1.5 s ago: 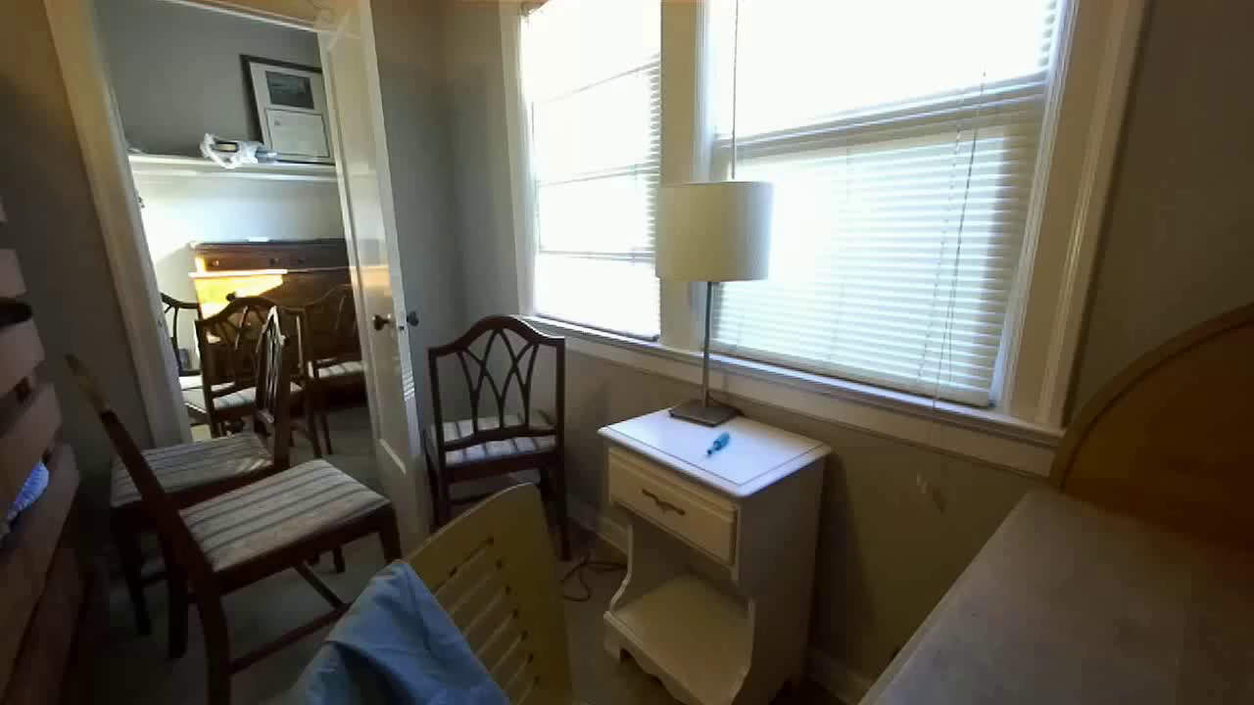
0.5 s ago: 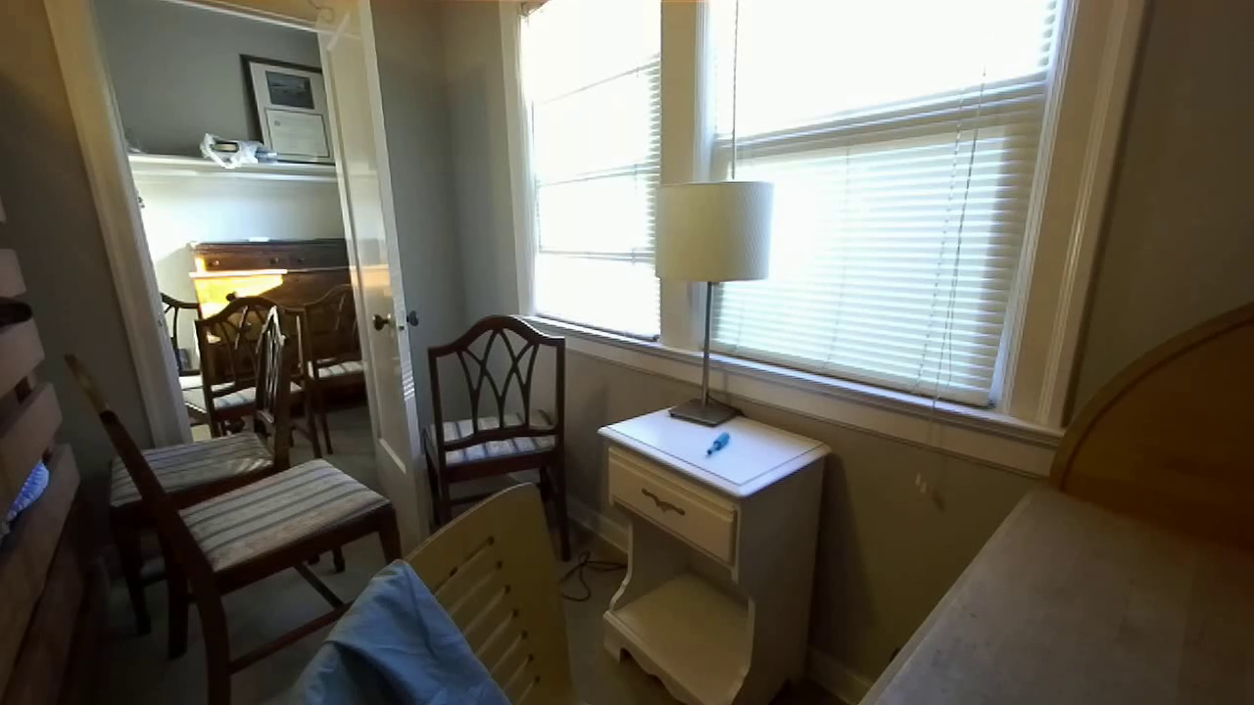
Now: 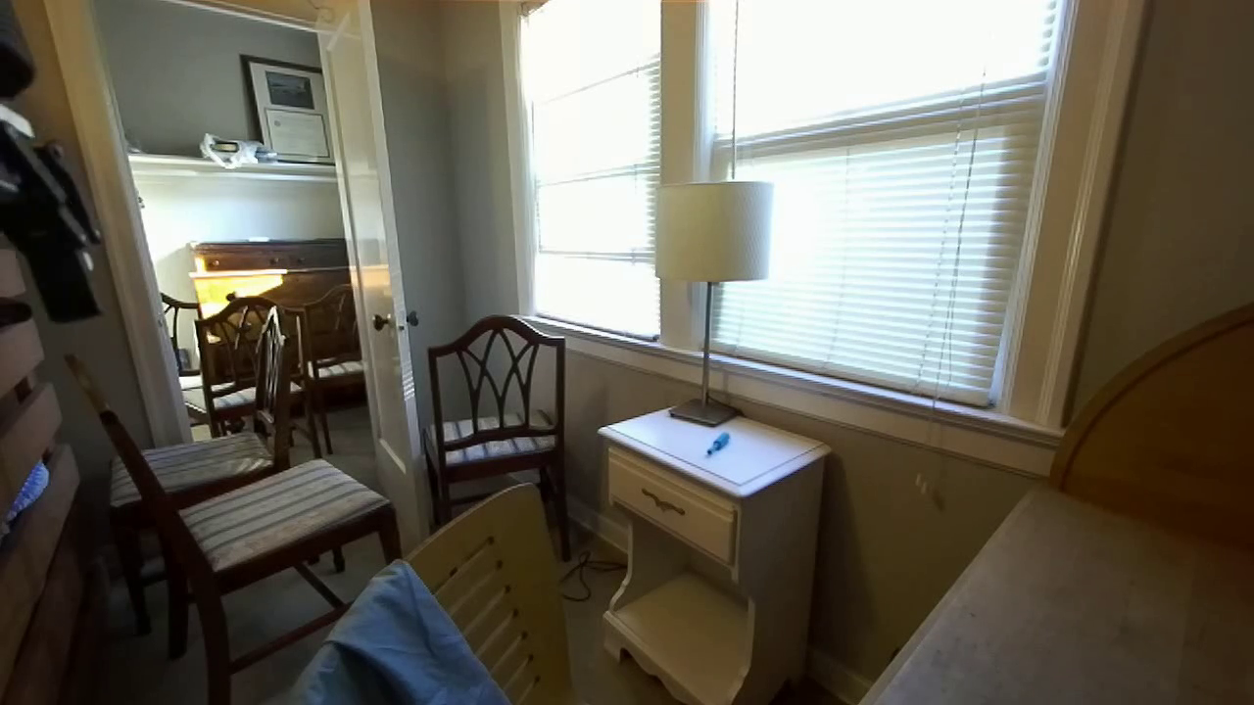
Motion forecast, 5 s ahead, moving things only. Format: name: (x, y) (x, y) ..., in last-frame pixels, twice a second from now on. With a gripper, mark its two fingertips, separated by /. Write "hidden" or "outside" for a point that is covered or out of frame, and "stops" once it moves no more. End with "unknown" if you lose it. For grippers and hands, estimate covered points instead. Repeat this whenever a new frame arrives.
gripper: outside/(79, 317) (7, 493)/(145, 451) (120, 517)/(217, 475) (171, 554)/(260, 511) (343, 644)/(371, 611) outside/(474, 689) outside/(490, 699) outside outside outside outside

